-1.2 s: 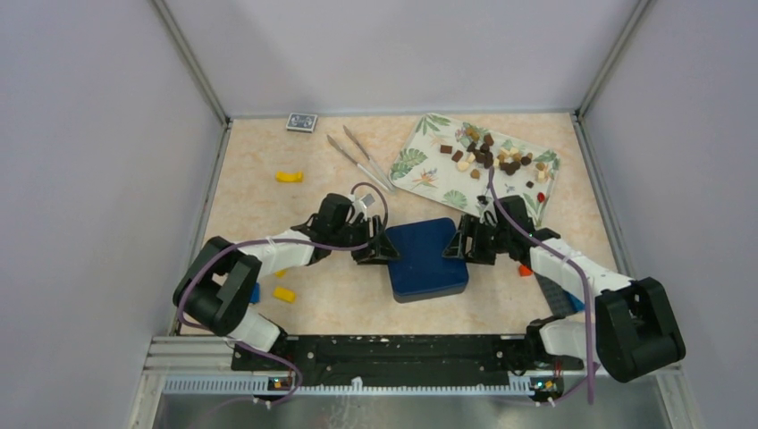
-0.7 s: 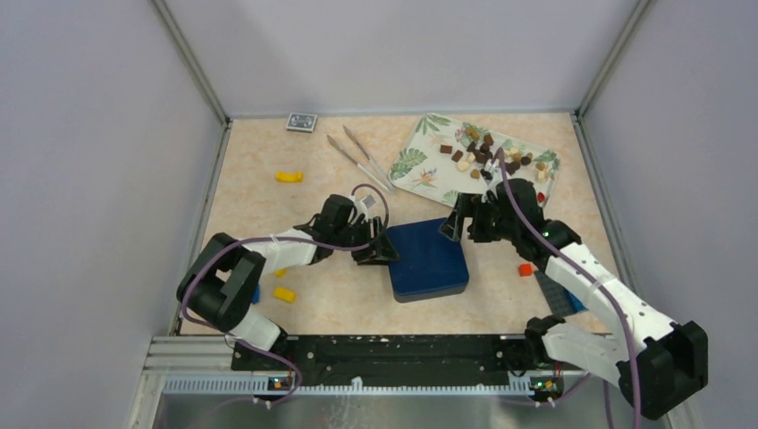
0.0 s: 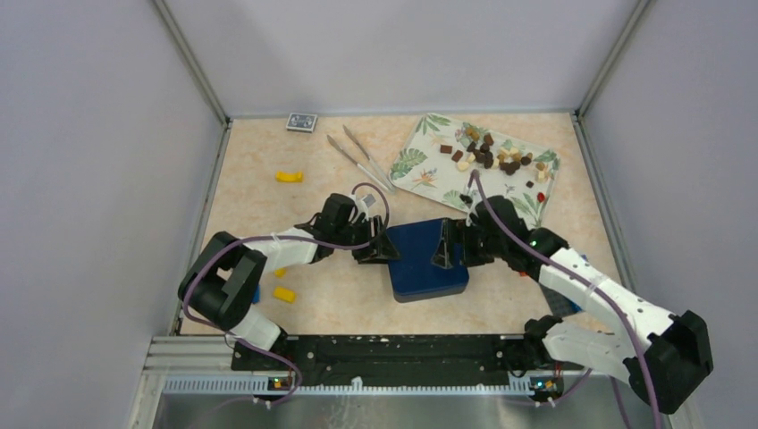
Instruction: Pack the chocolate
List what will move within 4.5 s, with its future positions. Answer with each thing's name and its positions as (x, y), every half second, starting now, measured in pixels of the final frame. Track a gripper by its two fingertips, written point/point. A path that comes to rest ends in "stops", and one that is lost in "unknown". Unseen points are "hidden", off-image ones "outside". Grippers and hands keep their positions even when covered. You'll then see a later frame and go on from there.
robot's left gripper: (389, 260)/(401, 256) (389, 260)/(401, 256) (389, 259)/(401, 255) (389, 257)/(402, 253) (388, 239)/(402, 236) (398, 224)/(411, 222) (399, 224)/(411, 222) (366, 220)/(384, 219) (325, 222)/(353, 219) (277, 185)/(316, 178)
robot's right gripper: (434, 260)/(460, 257) (429, 229)/(456, 226) (424, 216)/(450, 217) (420, 206)/(446, 207) (429, 232)/(455, 234) (433, 251)/(459, 251) (439, 241)/(466, 241) (422, 231)/(449, 232) (433, 174)/(467, 175) (519, 167)/(561, 180)

